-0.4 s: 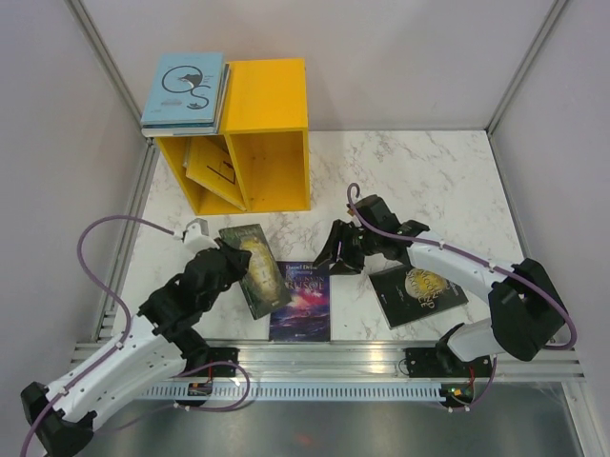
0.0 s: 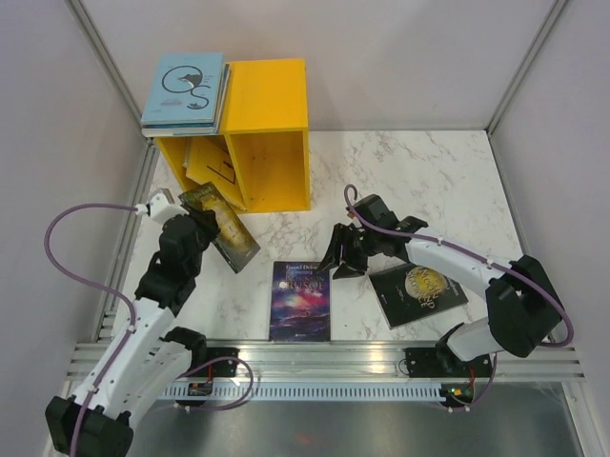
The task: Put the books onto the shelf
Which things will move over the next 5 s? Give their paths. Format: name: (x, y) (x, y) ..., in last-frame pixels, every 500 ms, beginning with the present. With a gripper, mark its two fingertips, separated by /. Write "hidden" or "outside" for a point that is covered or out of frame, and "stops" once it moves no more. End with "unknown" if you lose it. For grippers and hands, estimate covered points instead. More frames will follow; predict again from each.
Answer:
green and gold book: (219, 227) (213, 209) (207, 191) (201, 173) (206, 165) (211, 167) (213, 171) stops
robot's left gripper: (208, 213)/(211, 211) (189, 172)/(192, 170) (188, 163)/(191, 161) (186, 158)/(189, 156) (192, 148)/(195, 146) (195, 150)/(205, 140) (193, 162)/(214, 143) (175, 184)/(199, 161) (223, 227)/(247, 213) (269, 299)/(293, 289) (280, 301)/(303, 292)
robot's right gripper: (319, 270)/(333, 276) (321, 273)/(334, 278) (323, 279)/(335, 284) (324, 284)/(335, 288) (325, 288)/(335, 291) (323, 288)/(333, 292) (322, 288)/(332, 291) (323, 285)/(332, 288) (323, 286)/(332, 289) (325, 296)/(333, 299) (321, 298)/(329, 301)

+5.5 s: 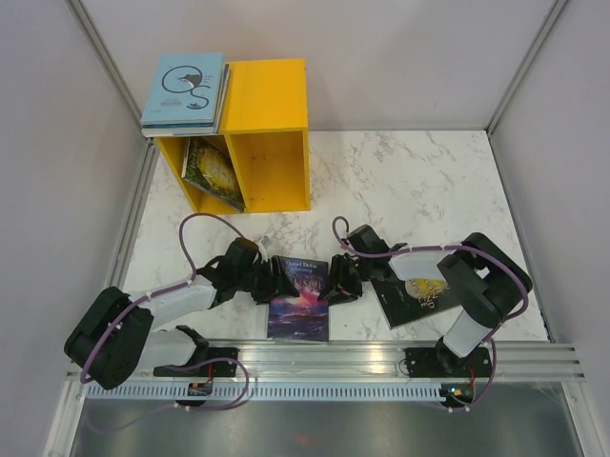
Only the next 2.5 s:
purple Robinson Crusoe book: (299, 299) (289, 272) (268, 228) (265, 185) (281, 170) (286, 165)
robot's left gripper: (285, 299)/(299, 294) (299, 290)/(303, 289) (261, 222)/(266, 220) (261, 178)/(267, 176) (277, 169)/(282, 167) (284, 169)/(289, 167)
robot's right gripper: (319, 300)/(327, 304) (321, 303)/(329, 307) (325, 281)/(335, 285) (332, 290)/(341, 293) (338, 300)/(348, 303) (342, 309)/(351, 310)

